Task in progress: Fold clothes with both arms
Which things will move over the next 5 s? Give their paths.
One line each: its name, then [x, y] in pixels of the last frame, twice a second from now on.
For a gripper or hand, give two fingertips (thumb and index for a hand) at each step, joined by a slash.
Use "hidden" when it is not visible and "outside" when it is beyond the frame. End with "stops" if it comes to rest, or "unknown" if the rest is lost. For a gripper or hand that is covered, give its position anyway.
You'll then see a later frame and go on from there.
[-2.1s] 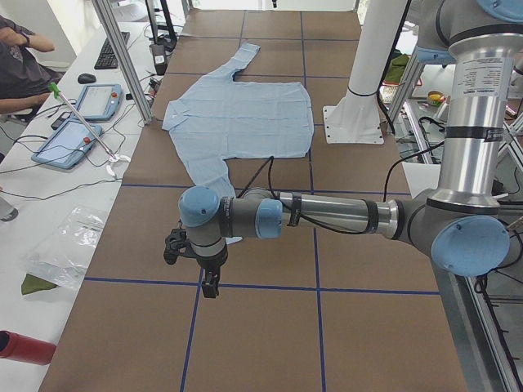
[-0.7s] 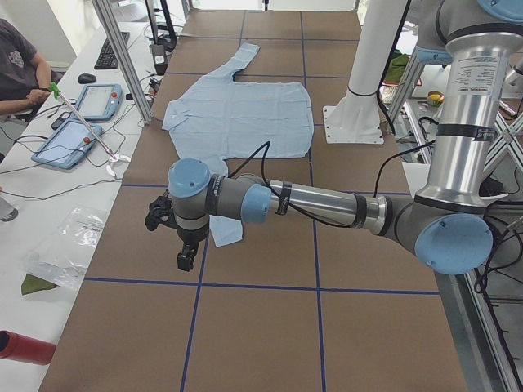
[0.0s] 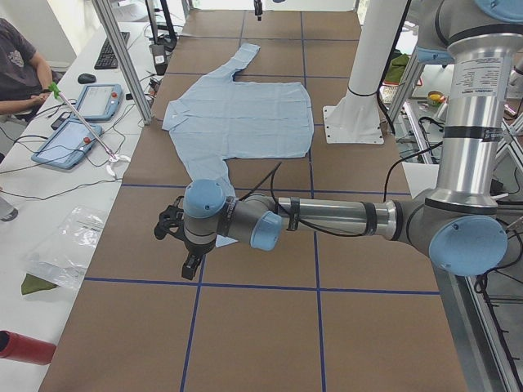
robot's right gripper: [260, 21]/[258, 15] [254, 30]/[253, 25] [254, 43]/[254, 37] [258, 45]/[258, 39] [259, 48]/[259, 42] stops

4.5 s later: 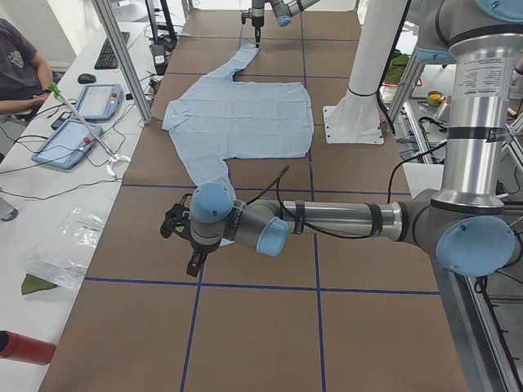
robot's left gripper: [196, 269]/[210, 242] [196, 269]/[210, 242] [196, 268]/[210, 241] [198, 269]/[211, 241] [201, 271]/[214, 244] [203, 276]/[215, 248] stops
robot's right gripper: [258, 47]/[258, 46] [258, 45]/[258, 45] [251, 39]/[251, 39] [240, 34]/[240, 34] [228, 42]/[228, 42] [218, 55]/[218, 55] [220, 77]/[220, 77] [219, 111]/[219, 111] [224, 128]/[223, 127] [227, 132]/[222, 123] [231, 128]/[231, 119]

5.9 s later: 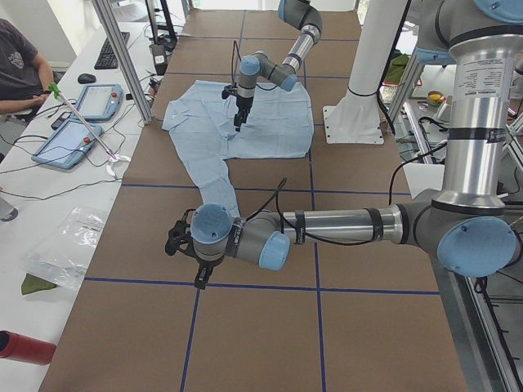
human hand on the right: [36, 96]/[33, 98] [36, 95]/[32, 98] [34, 94]/[30, 98] [24, 78]/[20, 82] [13, 62]/[10, 67] [3, 46]/[0, 51] [2, 22]/[0, 24] outside outside outside outside
robot's left gripper: [204, 280]/[215, 251] [205, 280]/[216, 252] [204, 285]/[215, 257] [204, 284]/[215, 256] [203, 284]/[214, 256] [202, 284]/[214, 256] [202, 284]/[213, 255] [201, 283]/[212, 254] [194, 268]/[202, 239] [201, 250]/[203, 223] [212, 235]/[211, 211]
robot's right gripper: [238, 131]/[244, 123] [238, 130]/[242, 125] [237, 130]/[241, 125] [238, 130]/[241, 126] [235, 126]/[235, 126] [227, 126]/[227, 126] [213, 124]/[215, 122] [210, 122]/[214, 118] [205, 115]/[210, 110] [206, 92]/[208, 83] [215, 62]/[214, 54]

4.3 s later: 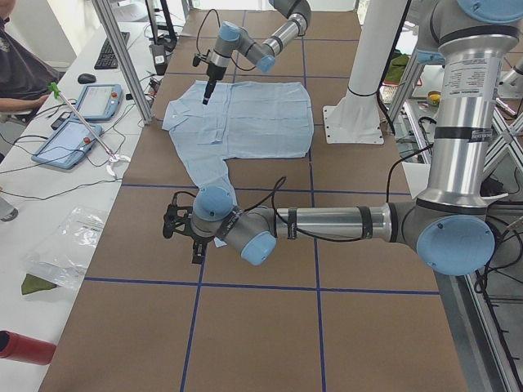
robot's left gripper: [196, 257]/[201, 229] [206, 243]/[207, 218] [222, 229]/[219, 207] [234, 231]/[230, 212] [239, 235]/[235, 219] [241, 241]/[237, 226] [242, 241]/[239, 228] [242, 244]/[239, 231] stops
robot's right gripper: [204, 106]/[208, 98] [210, 75]/[210, 66] [217, 55]/[215, 47] stops

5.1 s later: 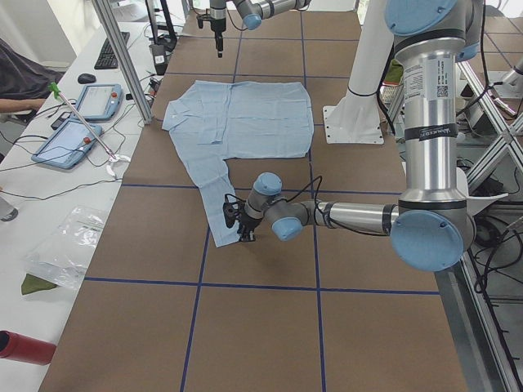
light blue long-sleeved shirt: [234, 135] [234, 135] [234, 133] [234, 131] [235, 128] [237, 125] [238, 121] stops
robot's left gripper: [241, 241]/[239, 233] [241, 238]/[240, 234] [240, 225]/[240, 225] [238, 193]/[238, 193] [221, 160]/[221, 160] [213, 124]/[213, 124] [212, 84]/[212, 84] [217, 65]/[217, 64] [224, 70]/[224, 70] [239, 77]/[239, 77] [250, 86]/[248, 78]
robot's right gripper: [221, 57]/[219, 49] [222, 57]/[220, 49] [222, 57]/[220, 49] [224, 55]/[223, 48] [228, 54]/[227, 46] [233, 46]/[230, 38] stops

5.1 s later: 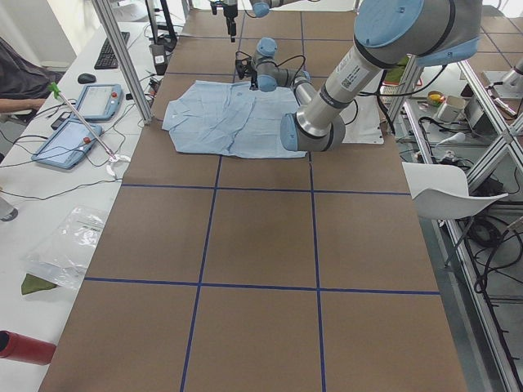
robot's left gripper: [251, 88]/[248, 78] [251, 98]/[248, 81] [257, 110]/[256, 93] [265, 122]/[265, 104] [271, 128]/[271, 111] [272, 132]/[273, 115] stops
robot's right gripper: [233, 42]/[231, 35] [236, 41]/[233, 35] [246, 44]/[245, 37] [256, 51]/[256, 44] [269, 65]/[268, 57] [286, 79]/[284, 71] [297, 84]/[295, 76] [299, 85]/[298, 79] stops

